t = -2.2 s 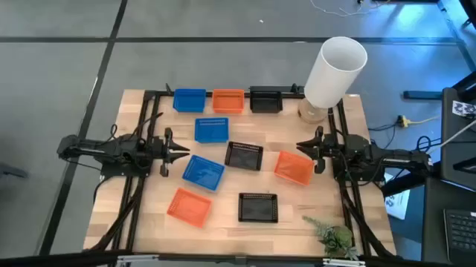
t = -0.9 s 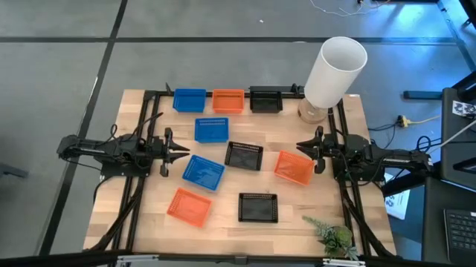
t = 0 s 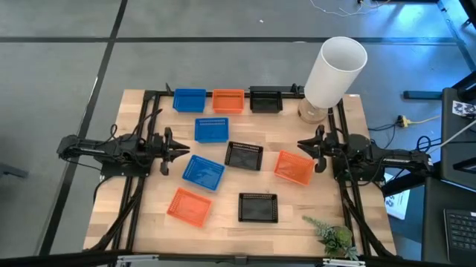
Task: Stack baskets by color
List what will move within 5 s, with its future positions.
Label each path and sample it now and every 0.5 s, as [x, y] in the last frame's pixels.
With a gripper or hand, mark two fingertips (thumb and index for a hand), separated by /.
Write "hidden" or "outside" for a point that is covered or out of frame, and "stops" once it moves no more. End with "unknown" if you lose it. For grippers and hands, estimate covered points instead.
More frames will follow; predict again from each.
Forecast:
robot's left gripper: [190, 148]/[190, 151] [187, 143]/[187, 146] [187, 139]/[187, 142] stops
robot's right gripper: [298, 145]/[298, 142] [334, 140]/[333, 136] [319, 118]/[320, 115] [293, 132]/[294, 128] [282, 140]/[283, 137] [288, 144]/[289, 141] [298, 143]/[300, 140] [290, 161]/[291, 159] [283, 165]/[284, 163] [279, 159]/[280, 156] [274, 148]/[275, 145]

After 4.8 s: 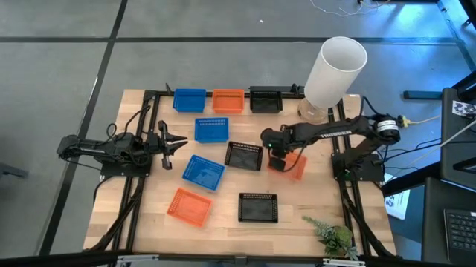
robot's left gripper: [187, 138]/[187, 141] [187, 138]/[187, 141] [186, 136]/[186, 139] [181, 118]/[183, 120] [191, 107]/[193, 109] [192, 111]/[194, 112] [196, 123]/[198, 124] [196, 125]/[199, 126] [196, 127]/[198, 128] [192, 132]/[195, 133] [196, 132]/[199, 133]

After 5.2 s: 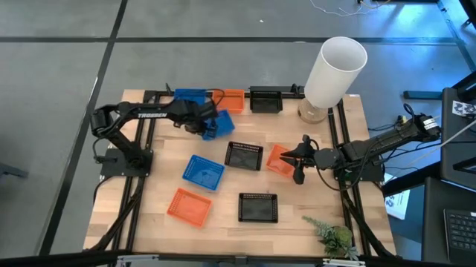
blue plastic basket: [216, 125] [216, 126] [216, 126] [216, 127] [216, 126] [216, 126] [216, 127] [209, 116] [197, 97] [192, 90] [190, 92]
robot's left gripper: [200, 130]/[203, 131] [201, 125]/[204, 126] [219, 133]/[220, 135] [217, 134]/[218, 136] [216, 132]/[219, 138] [216, 133]/[219, 139] [215, 137]/[217, 143] [211, 141]/[211, 141] [194, 118]/[194, 118] [178, 101]/[178, 101] [178, 101]/[178, 101]

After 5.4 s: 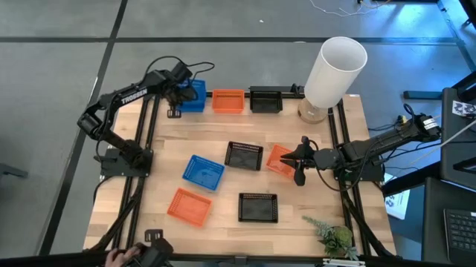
blue plastic basket: [203, 172] [203, 172] [203, 172] [203, 172] [203, 172] [203, 172] [203, 172] [203, 172] [198, 169] [193, 142] [189, 109]
robot's left gripper: [181, 102]/[181, 102] [182, 99]/[182, 101] [182, 95]/[182, 100] [197, 113]/[198, 117] [209, 148]/[209, 153] [211, 151]/[210, 157] [211, 158]/[210, 163] [214, 161]/[213, 165] [203, 159]/[203, 159] [194, 115]/[194, 115] [187, 86]/[187, 86]

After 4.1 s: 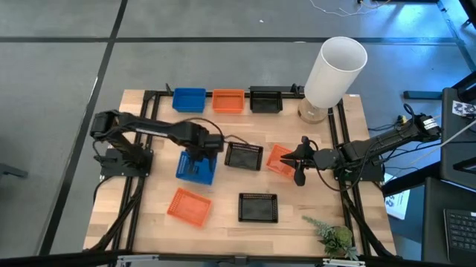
blue plastic basket: [196, 168] [192, 135] [188, 103] [185, 92] [184, 93] [186, 95] stops
human hand: outside outside [140, 252]/[132, 245] [145, 241]/[137, 233] [153, 231]/[145, 223] [156, 231]/[149, 222] [157, 231]/[148, 222] [159, 228]/[150, 218] [163, 226]/[154, 216] [160, 227]/[150, 217] outside
robot's left gripper: [201, 155]/[201, 155] [192, 105]/[192, 105] [186, 83]/[186, 83] [183, 81]/[183, 81] [185, 84]/[185, 84] [188, 84]/[188, 84] [187, 81]/[187, 84] [191, 76]/[191, 79] [193, 77]/[193, 80] [189, 72]/[189, 75] [182, 97]/[183, 100]

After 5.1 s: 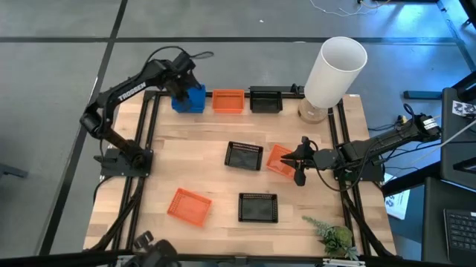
robot's left gripper: [183, 95]/[185, 98] [196, 96]/[199, 97] [202, 93]/[205, 94] [205, 95]/[208, 95] [208, 98]/[210, 98] [209, 96]/[211, 97] [183, 99]/[186, 100] [175, 105]/[178, 105] stops

